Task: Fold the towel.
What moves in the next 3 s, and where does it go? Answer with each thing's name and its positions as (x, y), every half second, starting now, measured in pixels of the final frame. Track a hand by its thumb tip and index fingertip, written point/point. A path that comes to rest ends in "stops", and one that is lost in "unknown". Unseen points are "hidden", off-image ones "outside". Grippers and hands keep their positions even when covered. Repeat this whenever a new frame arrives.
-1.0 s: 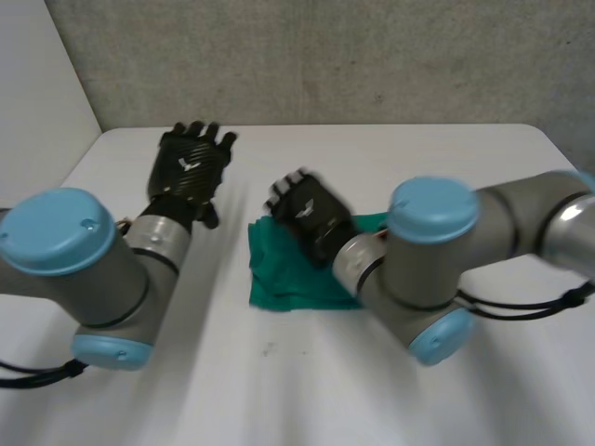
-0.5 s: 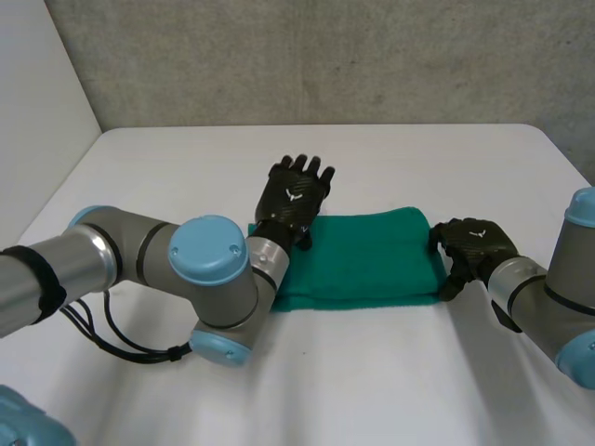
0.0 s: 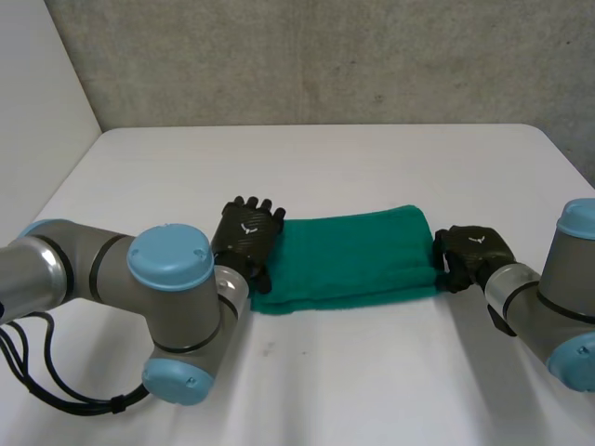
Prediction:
green towel: (346, 261) (324, 258) (344, 263) (348, 263) (323, 261) (326, 266) (328, 269)
left robot hand: (265, 290)/(281, 211) (218, 257)/(230, 169) (253, 230)/(261, 138) (254, 255)/(265, 165) (238, 251)/(246, 159) (284, 268)/(292, 183) (312, 279)/(319, 197)
right robot hand: (443, 285)/(438, 266) (306, 305)/(275, 266) (381, 242)/(369, 179) (428, 292)/(426, 259) (297, 273)/(279, 244) (338, 269)/(321, 215) (362, 266)/(347, 198)

